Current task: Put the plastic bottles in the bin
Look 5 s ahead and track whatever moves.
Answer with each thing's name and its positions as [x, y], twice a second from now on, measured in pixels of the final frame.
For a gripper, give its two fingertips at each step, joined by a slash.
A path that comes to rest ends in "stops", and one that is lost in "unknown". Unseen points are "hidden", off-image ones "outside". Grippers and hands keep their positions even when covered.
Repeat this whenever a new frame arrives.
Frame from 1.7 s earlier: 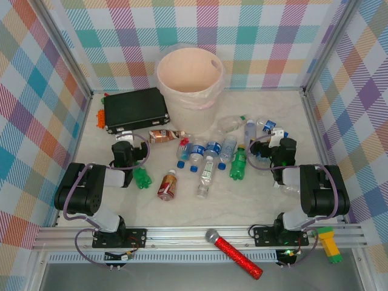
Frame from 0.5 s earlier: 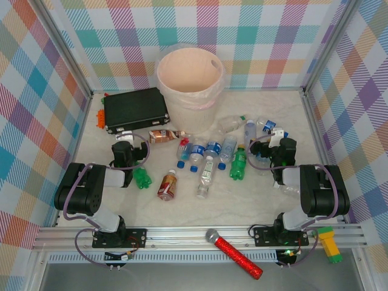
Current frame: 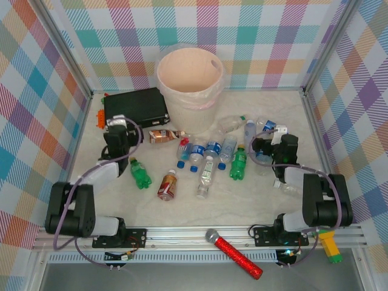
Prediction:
green soda bottle with yellow cap: [140, 174] [140, 174] [140, 174] [140, 175] [137, 174] [133, 163] [135, 127] [151, 82] [165, 61] [172, 58] hidden
robot's left gripper: [114, 132]/[135, 128] [103, 130]/[124, 119] [116, 173]/[134, 157] [125, 185]/[143, 171] [130, 186]/[147, 175] [132, 180]/[143, 173] [130, 146]/[141, 139] [149, 96]/[160, 89] [170, 70]/[178, 60] [176, 68]/[182, 56] [175, 71]/[183, 55]
robot's right gripper: [257, 137]/[277, 137] [270, 115]/[288, 124] [251, 119]/[268, 126] [233, 122]/[252, 123] [228, 130]/[249, 128] [225, 130]/[246, 128] [221, 127]/[242, 125] [222, 124]/[244, 121] [231, 125]/[253, 123] stops

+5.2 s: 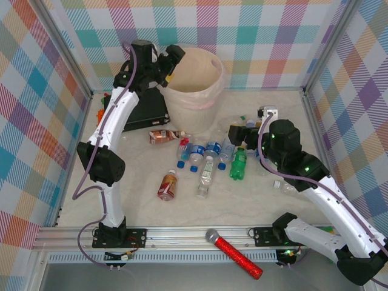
clear bottle with white label: [206, 178] [206, 178] [206, 178] [206, 178] [206, 178] [207, 176] [208, 152] [206, 100] [201, 73] hidden hidden
robot's left gripper: [173, 73]/[184, 55] [161, 87]/[178, 74] [135, 132]/[158, 125] [116, 153]/[140, 145] [111, 161]/[135, 153] [110, 163]/[134, 156] [118, 154]/[142, 147] [120, 149]/[144, 141] [115, 150]/[139, 142] [109, 154]/[132, 145] [104, 156]/[128, 146]
robot's right gripper: [232, 126]/[255, 124] [226, 133]/[249, 132] [210, 152]/[232, 153] [200, 171]/[218, 173] [200, 174]/[216, 177] [201, 172]/[214, 174] [202, 144]/[216, 145] [199, 88]/[214, 87] [193, 59]/[207, 57] [186, 60]/[199, 58] [183, 66]/[196, 63]

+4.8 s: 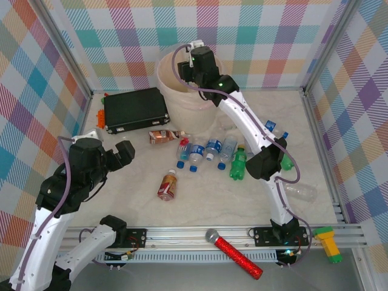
clear unlabeled bottle with white cap: [296, 189] [296, 189] [296, 189] [296, 189] [296, 189] [296, 189] [296, 189] [296, 188] [293, 171] [289, 145] [278, 119]
robot's left gripper: [105, 156]/[129, 146] [104, 158]/[127, 148] [108, 155]/[131, 146] [132, 146]/[153, 139] [156, 145]/[176, 142] [165, 147]/[185, 146] [159, 147]/[180, 146] [156, 148]/[177, 147] [155, 147]/[177, 146] [153, 146]/[175, 145] [140, 140]/[164, 137]
robot's right gripper: [183, 65]/[196, 62] [179, 69]/[202, 64] [185, 65]/[209, 62] [219, 103]/[245, 102] [271, 139]/[295, 150] [289, 170]/[303, 191] [297, 176]/[301, 197] [294, 178]/[295, 198] [296, 179]/[298, 192] [302, 152]/[306, 165] [266, 98]/[275, 107]

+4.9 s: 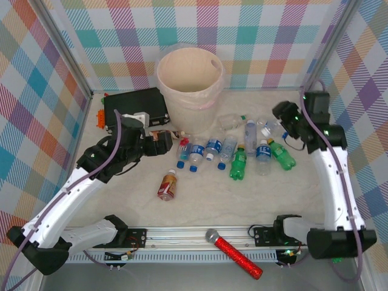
clear unlabeled bottle with white cap: [285, 124] [236, 87] [205, 66] [197, 69] [187, 82] hidden hidden hidden hidden hidden hidden
tea bottle with red and gold label: [168, 186] [168, 186] [168, 186] [168, 186] [168, 186] [168, 186] [168, 186] [167, 183] [166, 181] [166, 179] [178, 133]
robot's left gripper: [144, 140]/[168, 138] [129, 146]/[153, 142] [118, 151]/[143, 147] [116, 152]/[141, 147] [115, 151]/[141, 146] [123, 152]/[147, 148] [141, 166]/[164, 163] [151, 184]/[172, 182] [157, 189]/[174, 188] [159, 188]/[172, 188] [169, 141]/[183, 140]
robot's right gripper: [277, 110]/[286, 121] [220, 66]/[234, 69] [191, 63]/[204, 61] [187, 60]/[200, 57] [181, 61]/[205, 56] [185, 66]/[209, 62] [206, 92]/[231, 89] [224, 112]/[249, 110] [229, 114]/[254, 113] stops

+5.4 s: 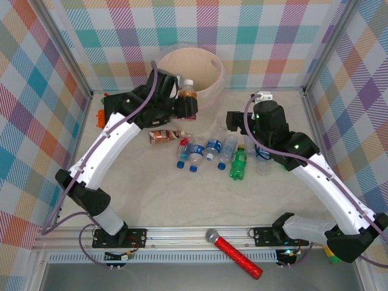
tea bottle with red and gold label: [189, 101] [184, 62] [184, 56] hidden hidden hidden hidden hidden hidden hidden hidden
blue-label water bottle with white cap: [263, 158] [263, 158] [263, 158] [263, 158] [263, 158] [263, 158] [263, 158] [263, 158] [262, 156] [263, 150] [259, 123]
robot's left gripper: [180, 108]/[193, 107] [178, 70]/[190, 67] [178, 64]/[190, 60] [174, 64]/[194, 57] [172, 67]/[193, 60] [158, 88]/[179, 81] [147, 122]/[168, 116] [135, 144]/[158, 138] stops
robot's right gripper: [232, 114]/[258, 114] [238, 115]/[265, 116] [242, 116]/[269, 118] [240, 116]/[267, 117] [238, 116]/[264, 117] [237, 124]/[262, 126] [252, 142]/[269, 150] [257, 157]/[272, 163] [255, 161]/[268, 165] [255, 156]/[268, 160] [255, 129]/[268, 132]

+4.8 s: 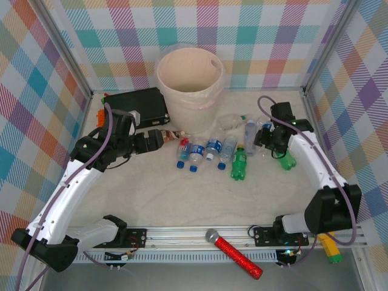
blue-label water bottle with white cap: [264, 138] [251, 100] [224, 73] [195, 47] [192, 70] [191, 87] hidden hidden hidden hidden hidden
robot's left gripper: [136, 144]/[158, 138] [130, 137]/[153, 131] [116, 135]/[139, 129] [108, 138]/[131, 132] [102, 143]/[125, 137] [102, 144]/[125, 138] [116, 141]/[138, 136] [136, 134]/[156, 131] [141, 134]/[160, 131] [132, 136]/[151, 133] [131, 137]/[151, 134]
robot's right gripper: [259, 143]/[271, 147] [240, 107]/[255, 107] [210, 79]/[225, 75] [189, 60]/[204, 57] [181, 63]/[196, 59] [178, 65]/[200, 58] [199, 75]/[223, 69] [254, 107]/[279, 107] [271, 136]/[294, 140] [267, 142]/[288, 146] [266, 144]/[284, 146]

